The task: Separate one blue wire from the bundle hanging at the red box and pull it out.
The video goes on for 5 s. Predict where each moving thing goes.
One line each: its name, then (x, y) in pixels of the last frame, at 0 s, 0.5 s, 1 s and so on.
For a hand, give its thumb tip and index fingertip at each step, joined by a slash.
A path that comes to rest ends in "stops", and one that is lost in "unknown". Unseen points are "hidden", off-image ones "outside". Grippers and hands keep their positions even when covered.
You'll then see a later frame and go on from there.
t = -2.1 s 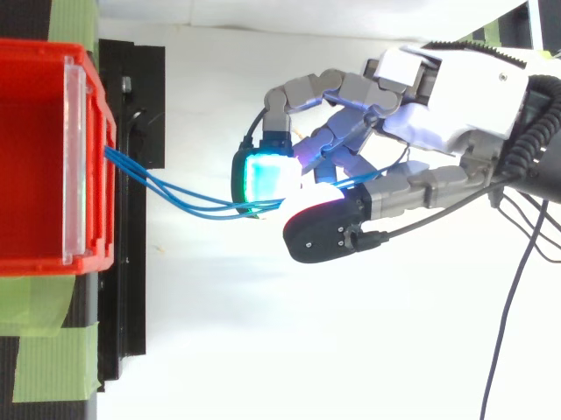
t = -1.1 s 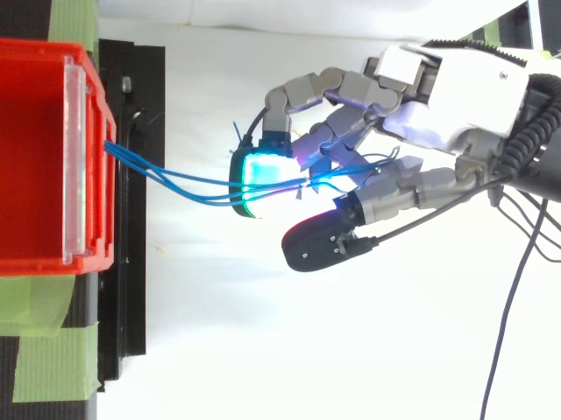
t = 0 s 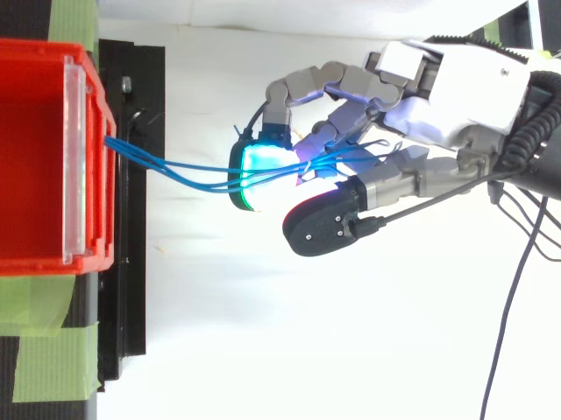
blue wire: (252, 171) (252, 163) (250, 148) (252, 126) (255, 108) (256, 104) stops
blue wire: (251, 178) (250, 171) (248, 157) (249, 136) (251, 117) stops
blue wire: (250, 185) (249, 178) (248, 164) (248, 143) (248, 125) (250, 122) (252, 121) (252, 124) (253, 127) stops
robot hand: (282, 216)/(262, 207) (296, 169)/(263, 200) (294, 161)/(260, 188) (283, 141)/(252, 162) (273, 122)/(247, 137) (273, 131)/(252, 133) (273, 140)/(256, 130) (272, 139)/(258, 130) (272, 137)/(261, 131) (272, 153)/(259, 132) (280, 130)/(259, 134)

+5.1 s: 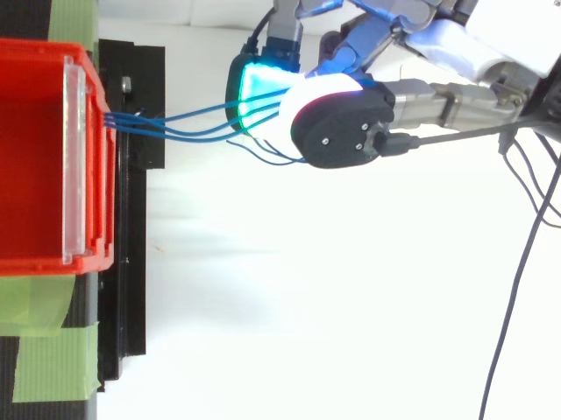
blue wire: (259, 105) (263, 107) (262, 109) (261, 110) (258, 111) (258, 116) (259, 118) (256, 119) (257, 118) (260, 120) (262, 120)
blue wire: (255, 115) (259, 119) (259, 120) (258, 122) (254, 125) (252, 131) (253, 133) (250, 137) (251, 134) (255, 134) (259, 134)
blue wire: (251, 129) (254, 130) (255, 132) (254, 138) (248, 154) (246, 156) (248, 156) (243, 162) (246, 166) (251, 162) (254, 160)
robot hand: (281, 123)/(259, 134) (273, 136)/(264, 139) (273, 133)/(266, 140) (274, 136)/(267, 141) (276, 157)/(260, 141) (279, 137)/(259, 141) (272, 144)/(262, 143) (274, 154)/(260, 144) (280, 142)/(258, 142) (274, 140)/(263, 145) (277, 137)/(265, 146)

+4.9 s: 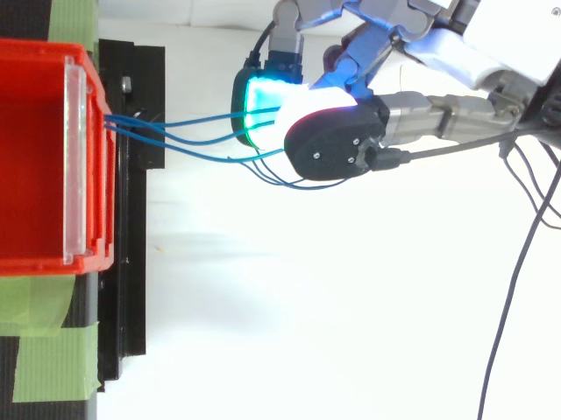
blue wire: (259, 133) (259, 136) (254, 140) (254, 146) (255, 145) (254, 146) (251, 150) (248, 147) (248, 149) (247, 151) (244, 153)
blue wire: (254, 159) (255, 163) (252, 165) (251, 168) (252, 168) (251, 169) (246, 180) (184, 195) (181, 172) (183, 174) (187, 184)
robot hand: (278, 136)/(265, 146) (273, 141)/(265, 148) (271, 150)/(262, 145) (277, 168)/(260, 142) (276, 158)/(260, 142) (271, 152)/(260, 142) (270, 170)/(248, 134) (273, 160)/(247, 133) (274, 150)/(250, 136) (271, 145)/(253, 138) (268, 142)/(254, 139)

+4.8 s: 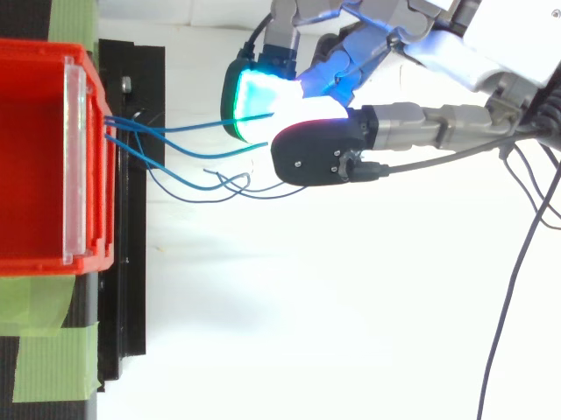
blue wire: (254, 125) (253, 129) (254, 139) (260, 158) (270, 169) (286, 151) (296, 141) (310, 140) (312, 136) stops
blue wire: (246, 152) (234, 161) (220, 175) (218, 178) (216, 176) (216, 170) (215, 161) stops
blue wire: (185, 175) (185, 186) (185, 178) (188, 173) (189, 173) (190, 171) (187, 177) (182, 198) (186, 192) (184, 197) (183, 197)
robot hand: (268, 142)/(254, 139) (269, 146)/(253, 140) (276, 157)/(263, 151) (290, 174)/(284, 171) (310, 184)/(304, 181) (343, 164)/(337, 161) (367, 153)/(362, 150) (393, 153)/(387, 151) (399, 146)/(389, 145) stops

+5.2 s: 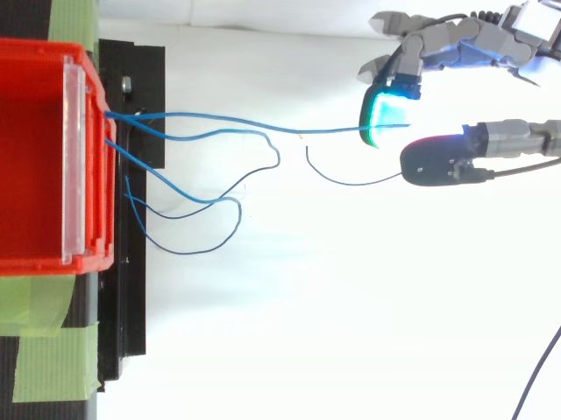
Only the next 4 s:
blue wire: (180, 205) (188, 188) (182, 197) (181, 201) (181, 201) (182, 199) (183, 198) stops

